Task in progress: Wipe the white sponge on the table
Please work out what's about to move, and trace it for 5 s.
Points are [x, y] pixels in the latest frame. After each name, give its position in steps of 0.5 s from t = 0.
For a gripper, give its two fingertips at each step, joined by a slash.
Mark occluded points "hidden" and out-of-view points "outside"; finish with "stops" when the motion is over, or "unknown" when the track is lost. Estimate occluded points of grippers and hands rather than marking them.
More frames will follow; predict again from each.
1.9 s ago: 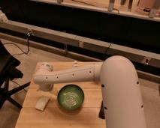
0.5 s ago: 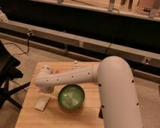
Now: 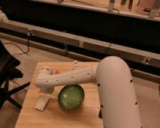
white sponge: [42, 103] [42, 103] [43, 103] [43, 103] [44, 104] [44, 104] [45, 104] [45, 104] [46, 103] [47, 103] [47, 103]
robot's right gripper: [57, 97]/[41, 93] [57, 98]/[40, 95] [53, 103]/[37, 101] [48, 102]/[42, 101] [48, 102]/[42, 101] [49, 102]/[43, 101] [48, 101]/[45, 101] [49, 100]/[48, 100] [51, 95]/[49, 95] [45, 94]/[44, 94] [42, 100]/[40, 100]

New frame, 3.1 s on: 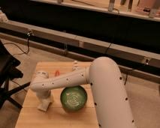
white sponge: [45, 104] [46, 104] [46, 103] [47, 103] [47, 103] [48, 102] [49, 102] [49, 102] [50, 101] [51, 101] [51, 101]
robot's right gripper: [48, 101]/[46, 100] [49, 100]/[48, 100] [50, 95]/[48, 94] [44, 95]/[42, 95] [43, 102]/[41, 102] [45, 102]/[43, 102] [47, 101]/[45, 101] [52, 98]/[47, 98] [51, 100]/[50, 100] [53, 99]/[52, 99] [53, 98]/[52, 98]

